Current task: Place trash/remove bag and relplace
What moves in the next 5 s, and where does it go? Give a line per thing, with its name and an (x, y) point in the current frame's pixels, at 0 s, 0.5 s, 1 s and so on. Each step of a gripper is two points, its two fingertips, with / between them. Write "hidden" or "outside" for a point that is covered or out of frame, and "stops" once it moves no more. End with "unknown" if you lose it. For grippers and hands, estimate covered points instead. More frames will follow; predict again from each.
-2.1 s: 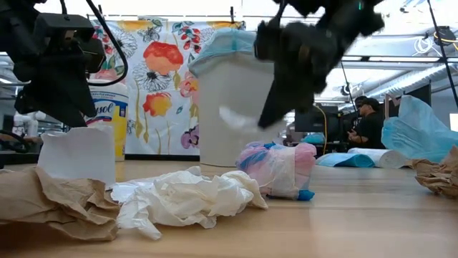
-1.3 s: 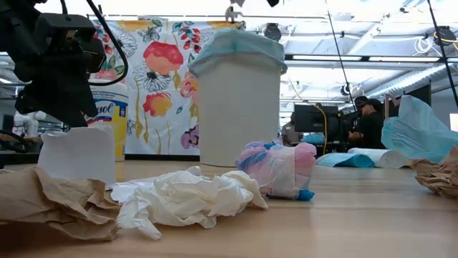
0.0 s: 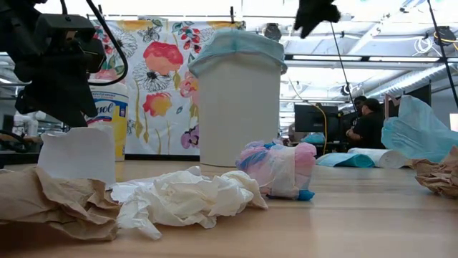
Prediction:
crumpled brown paper: (442, 174) (442, 174) (442, 174) (435, 164) (399, 117) (340, 38) (286, 3) (255, 16) hidden hidden hidden
robot's left gripper: (85, 130)/(94, 117) (86, 129)/(95, 116) (86, 129)/(95, 117) (86, 129)/(94, 116) (88, 127)/(97, 113) (87, 128)/(95, 115) (87, 128)/(96, 114) (87, 128)/(95, 115) (87, 128)/(96, 114) (88, 127)/(97, 113) (98, 115)/(104, 95)
robot's right gripper: (294, 31)/(301, 39) (350, 56)/(352, 68) outside/(445, 143) outside (390, 103)/(390, 103) (352, 29)/(352, 29) outside (253, 10)/(253, 10) (237, 32)/(242, 37) outside/(277, 8) (301, 39)/(305, 45)

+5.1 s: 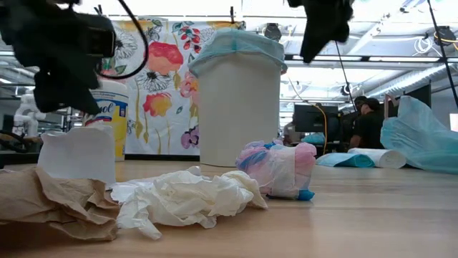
curled white paper piece: (77, 158) (77, 158) (104, 121) (136, 74) hidden hidden hidden hidden hidden hidden hidden
pink and blue plastic bundle: (277, 171) (277, 171) (277, 171) (277, 171) (277, 171) (277, 171) (277, 171) (277, 171) (277, 171) (274, 171) (259, 176)
crumpled white tissue: (190, 201) (190, 201) (190, 201) (190, 201) (190, 201) (190, 201) (190, 201) (190, 201) (190, 201) (188, 201) (177, 203)
robot's left gripper: (94, 113)/(95, 90) (66, 128)/(29, 111) (82, 169)/(50, 170) (97, 119)/(96, 119) (173, 11)/(173, 11) (212, 4)/(212, 4) (226, 32)/(230, 27) (198, 19)/(201, 12) (150, 62)/(156, 51) (101, 101)/(112, 86) (95, 104)/(106, 89)
robot's right gripper: (303, 56)/(307, 62) (341, 110)/(345, 118) (363, 117)/(367, 125) (355, 115)/(359, 122) (319, 106)/(324, 113) (300, 97)/(306, 106) (303, 95)/(310, 105) (316, 84)/(320, 96) (319, 93)/(317, 109) (316, 98)/(310, 116) (275, 146)/(273, 160)

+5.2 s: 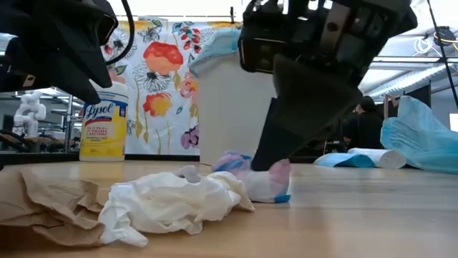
pink and blue plastic bundle: (253, 178) (291, 102) hidden hidden hidden hidden hidden hidden hidden hidden hidden
crumpled brown paper: (45, 207) (43, 208) (43, 208) (43, 208) (43, 208) (43, 208) (43, 208) (43, 208) (43, 207) (60, 201) (55, 167)
crumpled white tissue: (173, 204) (172, 205) (172, 205) (172, 205) (172, 205) (172, 205) (172, 205) (172, 205) (172, 205) (196, 198) (220, 190)
robot's left gripper: (95, 104)/(105, 90) (67, 121)/(70, 111) (87, 124)/(90, 115) (115, 114)/(119, 103) (121, 112)/(126, 100) (108, 112)/(109, 99) (27, 100)/outside outside (9, 174)/outside (2, 231)/outside outside
robot's right gripper: (270, 185)/(270, 189) (309, 101)/(309, 101) (286, 2)/(286, 2) outside (238, 24)/(244, 28) (289, 3)/(295, 11) (344, 18)/(347, 27) (385, 68)/(390, 90) (377, 52)/(382, 76) (369, 53)/(376, 76) (375, 66)/(381, 86)

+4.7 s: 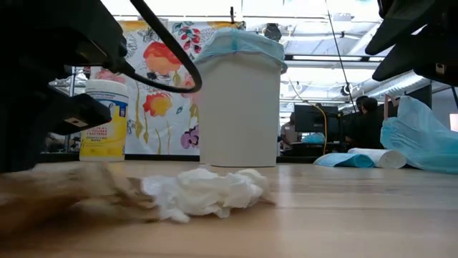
crumpled brown paper: (72, 197) (44, 146) hidden hidden hidden hidden hidden hidden hidden hidden hidden
wrinkled white paper sheet: (157, 184) (157, 184) (157, 184) (157, 184) (157, 184) (157, 184) (157, 184) (157, 184) (154, 183) (149, 180) (159, 152)
crumpled white tissue: (212, 193) (225, 188) stops
robot's left gripper: outside outside (113, 36)/(113, 36) outside (218, 35)/(223, 30) (222, 9)/outside (208, 20)/(213, 10) (206, 102)/(205, 97) (216, 158)/(201, 158) (204, 186)/(188, 190) (176, 171)/(175, 171)
robot's right gripper: (370, 57)/(376, 79) (380, 81)/(386, 99) (366, 125)/(369, 135) (350, 146)/(348, 155) (340, 141)/(335, 149) (338, 143)/(332, 150) stops

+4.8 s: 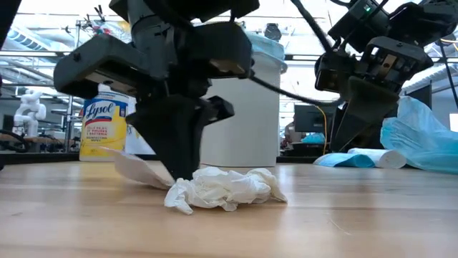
wrinkled white paper sheet: (148, 171) (175, 123) (194, 11) hidden hidden hidden hidden hidden hidden hidden hidden
crumpled white tissue: (225, 188) (229, 188) (229, 188) (229, 188) (229, 188) (229, 188) (229, 188) (229, 188) (224, 190) (192, 129) (196, 39)
robot's left gripper: (182, 194)/(181, 195) (172, 93)/(172, 93) (188, 3)/(188, 3) outside (229, 15)/(234, 9) (208, 24)/(217, 14) (181, 32)/(188, 22) (221, 104)/(224, 92) (236, 200)/(239, 201) (203, 141)/(203, 141) (202, 28)/(202, 28)
robot's right gripper: (338, 141)/(333, 150) (335, 140)/(330, 148) (332, 138)/(327, 146) (330, 139)/(326, 147) (334, 141)/(330, 149) (340, 147)/(336, 155) (341, 149)/(337, 156) (341, 149)/(337, 156) (342, 148)/(341, 157) (372, 142)/(370, 154) (362, 105)/(360, 119)

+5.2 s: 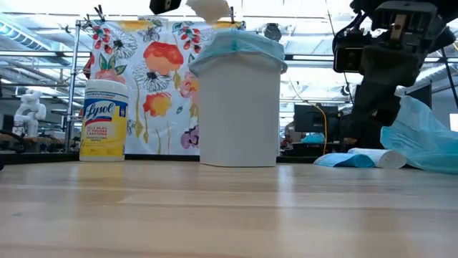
crumpled white tissue: (208, 6) (221, 7) (233, 19) hidden hidden hidden hidden hidden hidden hidden hidden
white bin with blue liner: (238, 97) (238, 97) (238, 97) (238, 97) (238, 97) (238, 97) (238, 97) (237, 96) (237, 92) (236, 85) (233, 80)
robot's left gripper: (212, 8)/(212, 8) outside (229, 23)/(234, 16) (224, 38)/(232, 30) (191, 30)/(196, 27) (181, 62)/(181, 62) (182, 90)/(182, 90) (203, 100)/(203, 100) (200, 97)/(200, 97) (192, 93)/(192, 93) (166, 92)/(166, 92)
robot's right gripper: (356, 108)/(354, 120) (328, 114)/(328, 123) (321, 116)/(321, 124) (314, 115)/(316, 123) (299, 108)/(302, 116) (298, 104)/(298, 105) (281, 95)/(281, 95) (269, 103)/(269, 103) (271, 103)/(271, 103) (273, 88)/(273, 88) (307, 81)/(307, 81)

